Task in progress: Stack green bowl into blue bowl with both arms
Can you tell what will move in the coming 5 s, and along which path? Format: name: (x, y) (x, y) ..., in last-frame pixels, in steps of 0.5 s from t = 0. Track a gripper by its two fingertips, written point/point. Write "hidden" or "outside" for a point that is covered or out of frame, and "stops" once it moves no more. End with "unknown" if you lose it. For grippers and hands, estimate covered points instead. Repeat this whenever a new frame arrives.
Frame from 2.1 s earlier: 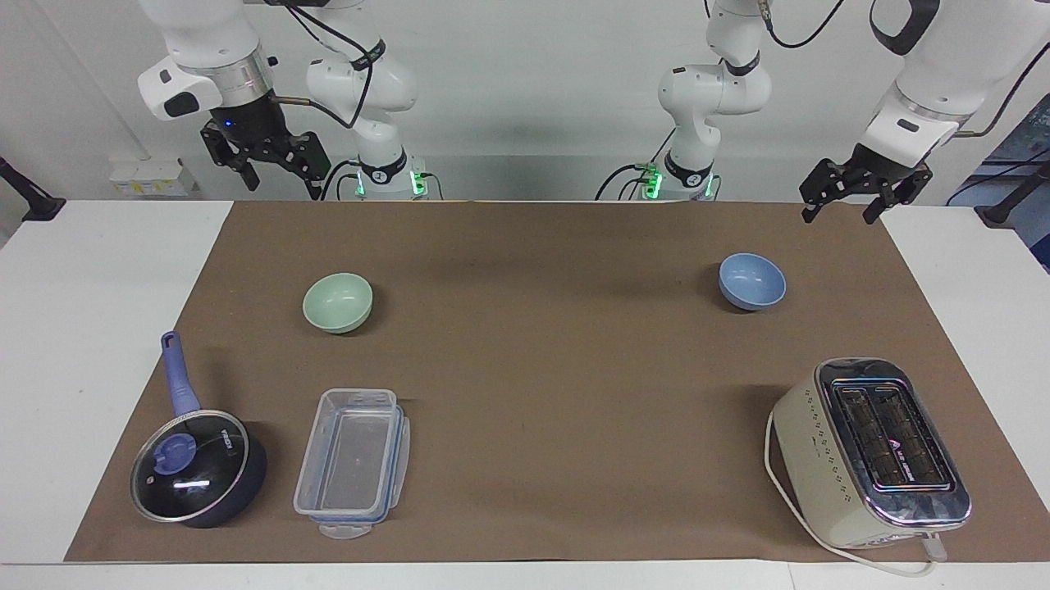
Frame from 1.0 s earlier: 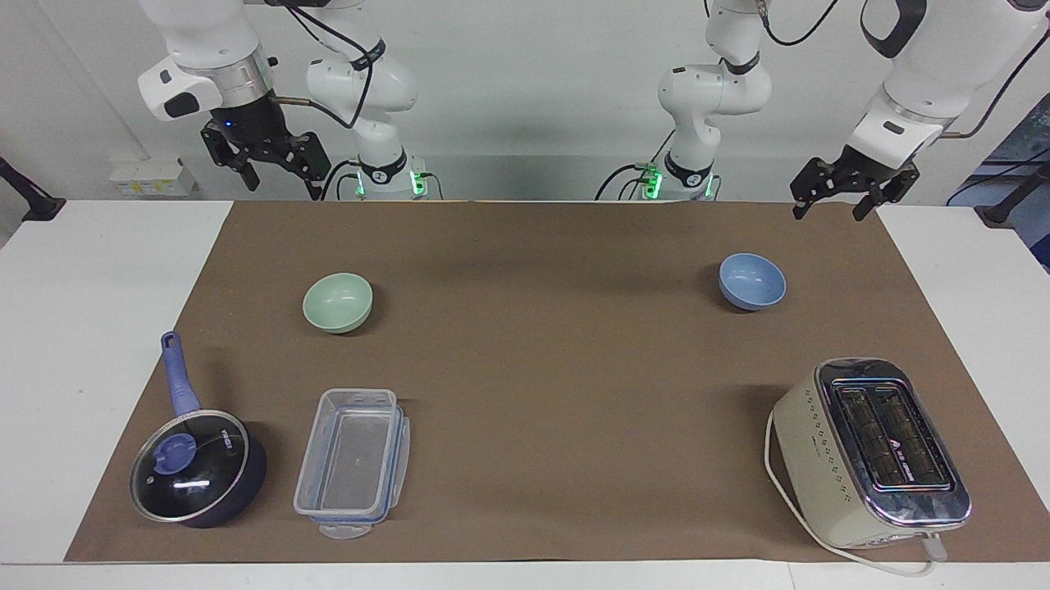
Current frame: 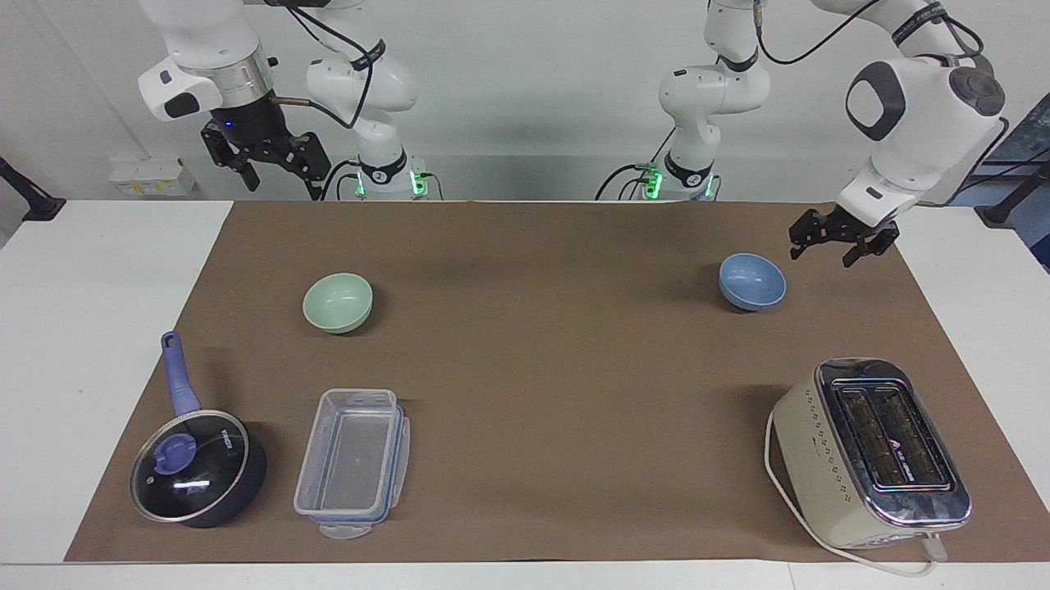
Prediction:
blue bowl: (751, 282) (751, 282) (751, 282) (751, 281) (746, 277) (660, 278) (588, 280) (550, 279) stops
robot's left gripper: (797, 256)/(846, 262) (778, 276)/(823, 286) (765, 283)/(798, 291) (782, 288)/(784, 288) (784, 284)/(786, 284) (690, 282)/(692, 283) (616, 284)/(618, 284) (574, 283)/(585, 283) (606, 292)/(648, 291) (707, 282)/(754, 286) (784, 262)/(836, 266)
robot's right gripper: (257, 186)/(315, 195) (257, 186)/(315, 195) (257, 186)/(315, 195) (257, 186)/(315, 195) (257, 186)/(315, 195) (257, 186)/(315, 195) (257, 186)/(315, 195) (257, 186)/(315, 195) (255, 186)/(313, 195) (241, 210)/(300, 217) (243, 260)/(295, 265)

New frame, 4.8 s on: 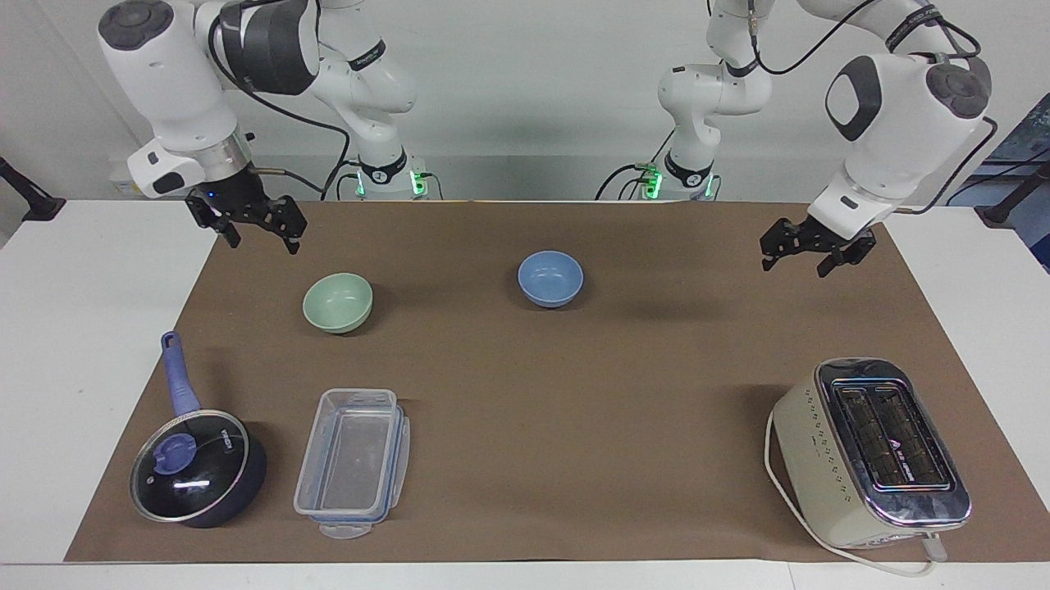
green bowl: (338, 303) (338, 303) (338, 303) (338, 303) (339, 298) (381, 275) (486, 257) (539, 253) (547, 261) (550, 269) (550, 274)
robot's left gripper: (769, 267)/(820, 272) (797, 239)/(853, 243) (804, 227)/(862, 228) (805, 227)/(862, 227) (806, 227)/(863, 227) (806, 227)/(863, 227) (806, 227)/(863, 227) (806, 227)/(863, 227) (806, 227)/(863, 227) (806, 227)/(863, 227) (811, 218)/(869, 218)
robot's right gripper: (238, 242)/(293, 248) (265, 286)/(311, 291) (286, 305)/(328, 309) (278, 305)/(318, 305) (309, 297)/(316, 297) (348, 277)/(351, 277) (457, 255)/(459, 255) (509, 252)/(511, 252) (519, 259)/(521, 259) (524, 263)/(526, 264) (513, 260)/(537, 263)

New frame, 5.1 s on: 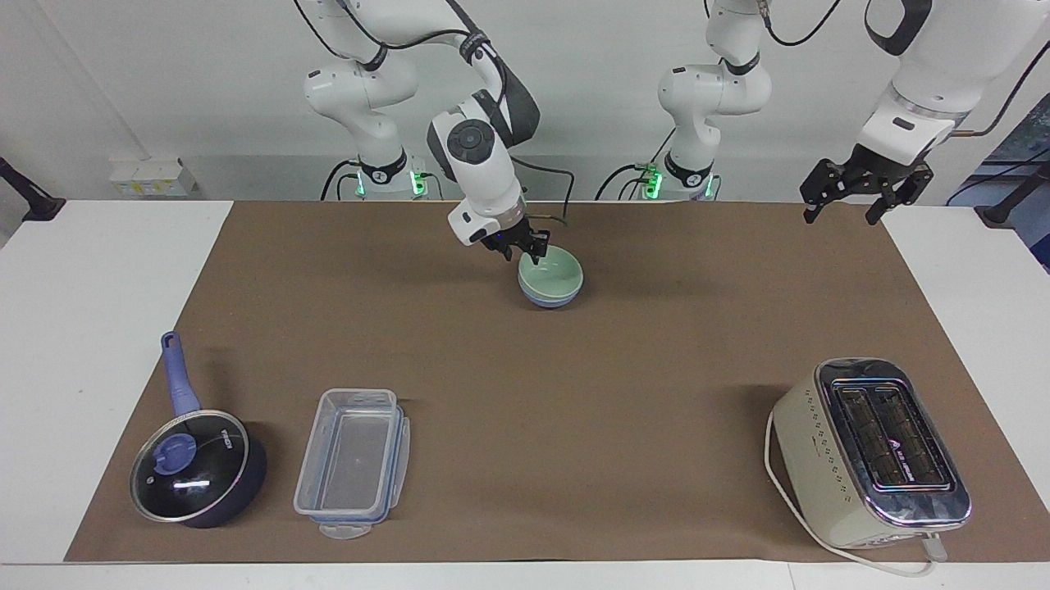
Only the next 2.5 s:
robot's right gripper: (511, 258)/(536, 262) (442, 242)/(486, 247) (320, 225)/(374, 228) (286, 209)/(346, 215) stops

